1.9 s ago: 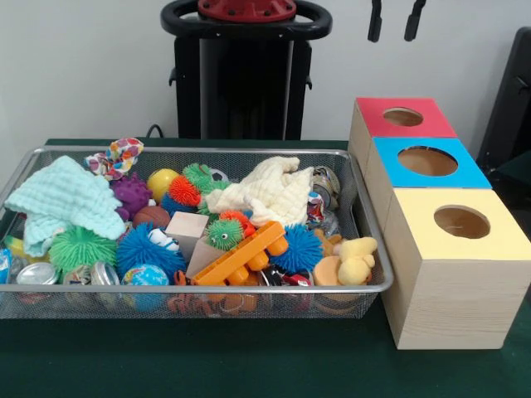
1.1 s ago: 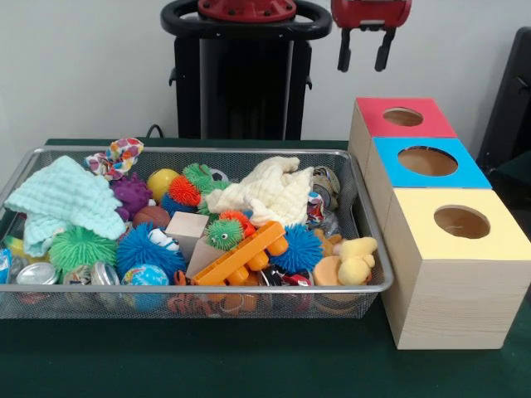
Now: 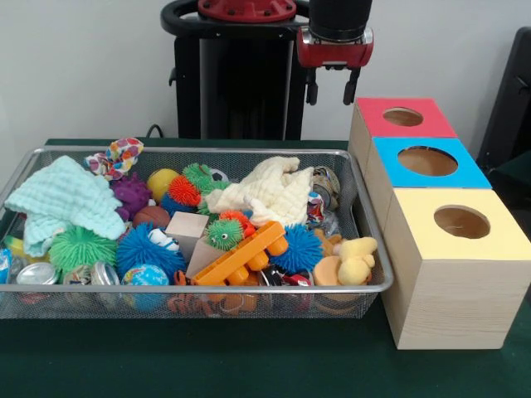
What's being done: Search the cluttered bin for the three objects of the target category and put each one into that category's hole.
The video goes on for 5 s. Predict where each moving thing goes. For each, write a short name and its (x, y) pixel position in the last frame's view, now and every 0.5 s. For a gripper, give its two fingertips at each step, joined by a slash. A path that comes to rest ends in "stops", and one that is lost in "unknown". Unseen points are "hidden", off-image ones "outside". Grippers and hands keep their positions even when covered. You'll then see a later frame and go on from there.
gripper: (340, 101)/(313, 102) (343, 109)/(316, 110) (339, 117)/(312, 118) (334, 121)/(307, 123) (330, 124)/(303, 125) (326, 130)/(300, 132) (324, 135)/(297, 137) (325, 138)/(300, 141) (323, 141)/(298, 144) (319, 151)/(294, 154) (315, 157)/(289, 160)

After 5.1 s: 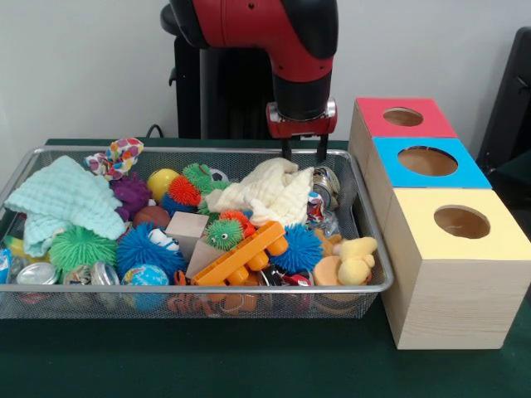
crushed gold can: (325, 187) (325, 187) (325, 187) (326, 189) (327, 191) (327, 191) (327, 192) (328, 193) stops
gripper: (315, 159)/(290, 162) (314, 164)/(289, 167) (313, 166)/(288, 169) (315, 173)/(290, 177) (319, 179)/(295, 184) (321, 179)/(296, 185) (323, 179)/(299, 185) (329, 181)/(304, 187) (331, 187)/(306, 194) stops

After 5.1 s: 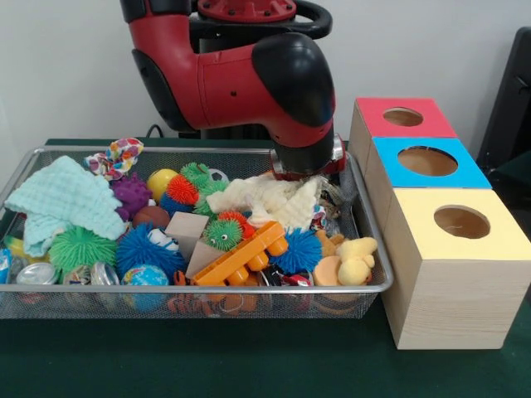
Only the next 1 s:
crushed gold can: (329, 197) (330, 187) (319, 184)
gripper: (330, 187)/(304, 194) (326, 188)/(299, 195) (320, 188)/(291, 194)

